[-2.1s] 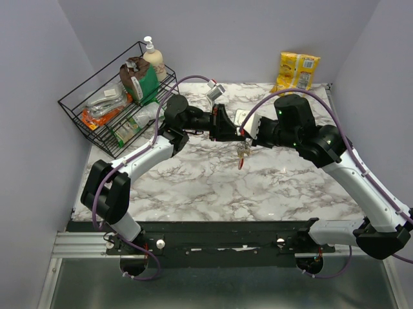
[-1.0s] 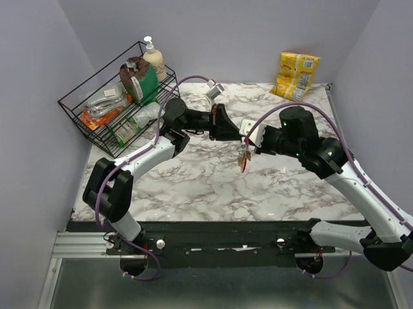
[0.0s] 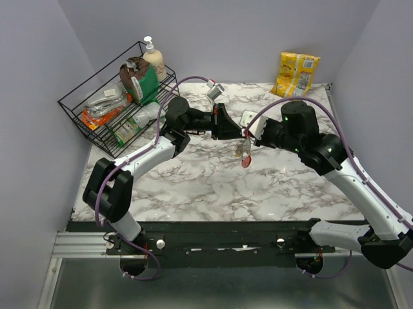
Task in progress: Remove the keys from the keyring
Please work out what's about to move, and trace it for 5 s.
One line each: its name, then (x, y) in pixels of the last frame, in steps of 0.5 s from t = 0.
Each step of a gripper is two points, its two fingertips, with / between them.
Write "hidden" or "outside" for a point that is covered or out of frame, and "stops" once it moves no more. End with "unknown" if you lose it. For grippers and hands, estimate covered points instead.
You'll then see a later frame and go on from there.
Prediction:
metal keyring with red grip and tagged keys: (245, 153) (244, 153) (244, 153) (243, 153) (240, 157) (245, 155) (247, 151) (249, 149) (263, 140) (254, 142) (253, 142)
robot's left gripper: (247, 135)/(247, 135) (247, 136)/(247, 136) (246, 138)/(246, 138) (244, 138)/(244, 138) (243, 140)/(243, 140) (243, 138)/(243, 138) (244, 136)/(241, 139) (247, 130)/(245, 134) (248, 131)/(248, 134) (251, 117)/(251, 122) (250, 116)/(251, 121)
robot's right gripper: (256, 127)/(256, 127) (254, 128)/(254, 128) (251, 131)/(251, 131) (251, 132)/(251, 132) (250, 138)/(250, 138) (250, 135)/(250, 135) (251, 131)/(251, 131) (257, 131)/(257, 131) (264, 122)/(264, 122) (265, 126)/(265, 126) (265, 128)/(265, 128)

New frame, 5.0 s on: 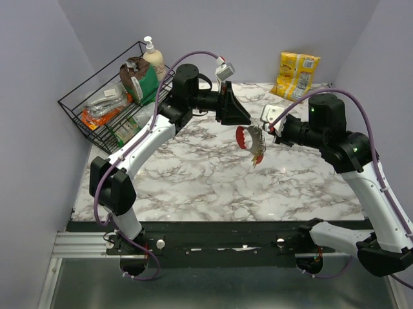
metal keyring with red grip and tagged keys: (253, 142) (256, 144) (259, 146) (259, 144) (255, 137) (256, 138) (258, 140) (260, 142) (260, 141) (259, 141) (261, 146)
robot's left gripper: (250, 116)/(251, 121) (251, 123)/(252, 127) (252, 122)/(253, 127) (250, 117)/(252, 123) (251, 117)/(253, 124) (258, 123)/(261, 130) (260, 125)/(264, 132) (261, 125)/(265, 131) (262, 125)/(264, 129) (263, 127)/(263, 127) (264, 134)/(264, 135)

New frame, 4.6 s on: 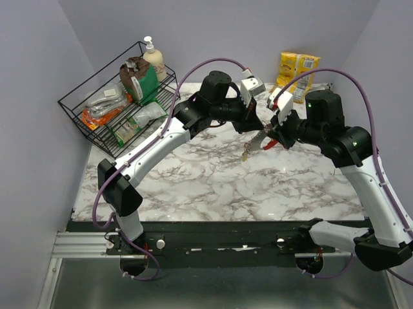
metal keyring with red grip and tagged keys: (259, 142) (262, 147) (264, 149) (263, 147) (261, 148) (262, 149) (261, 149) (264, 158) (263, 156) stops
robot's left gripper: (264, 127)/(264, 127) (264, 135)/(265, 136) stops
robot's right gripper: (267, 133)/(267, 133) (269, 133)/(269, 133) (269, 133)/(269, 133) (269, 133)/(269, 133) (268, 135)/(268, 135) (269, 134)/(269, 134) (274, 135)/(274, 135) (276, 138)/(276, 138) (275, 138)/(275, 138) stops

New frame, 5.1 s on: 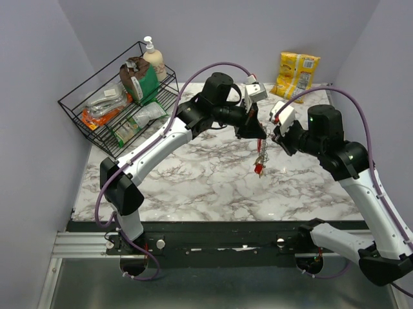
metal keyring with red grip and tagged keys: (261, 153) (262, 153) (265, 153) (264, 154) (264, 155) (263, 156) (270, 147) (267, 149) (268, 150) stops
robot's left gripper: (266, 137)/(266, 137) (267, 138)/(267, 138) (272, 140)/(272, 140) (272, 140)/(272, 140) (270, 139)/(270, 139) (267, 136)/(267, 136) (266, 132)/(266, 133) (266, 131)/(267, 133) (277, 132)/(278, 135) stops

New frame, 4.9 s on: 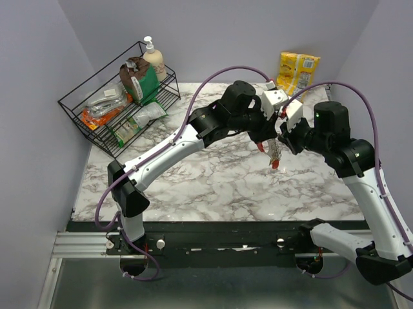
metal keyring with red grip and tagged keys: (272, 150) (265, 149) (258, 147) (256, 148) (253, 152) (251, 158) (251, 158) (251, 158) (252, 159) stops
robot's left gripper: (276, 133)/(277, 136) (269, 131)/(271, 134) (257, 134)/(259, 136) (252, 132)/(254, 135) (247, 134)/(250, 136) (249, 138)/(251, 140) (243, 150)/(245, 152) (247, 140)/(249, 142) (251, 144)/(254, 147) stops
robot's right gripper: (279, 136)/(279, 136) (275, 137)/(275, 137) (269, 137)/(269, 137) (266, 138)/(266, 138) (261, 143)/(261, 143) (256, 148)/(256, 148) (253, 150)/(253, 150) (255, 147)/(255, 147) stops

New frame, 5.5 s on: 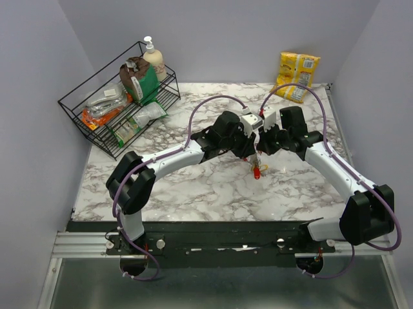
robot's left gripper: (252, 149)/(255, 153) (250, 149)/(254, 153) (250, 148)/(254, 152) (249, 148)/(252, 151) (250, 149)/(250, 149) (247, 144)/(247, 144) (247, 145)/(247, 145) (247, 140)/(247, 140) (248, 142)/(248, 142) (254, 143)/(255, 144) (254, 148)/(255, 149)
robot's right gripper: (257, 147)/(257, 147) (257, 148)/(257, 148) (255, 149)/(255, 149) (255, 150)/(255, 150) (255, 150)/(255, 150) (255, 151)/(255, 151) (255, 153)/(255, 153) (255, 156)/(255, 156) stops

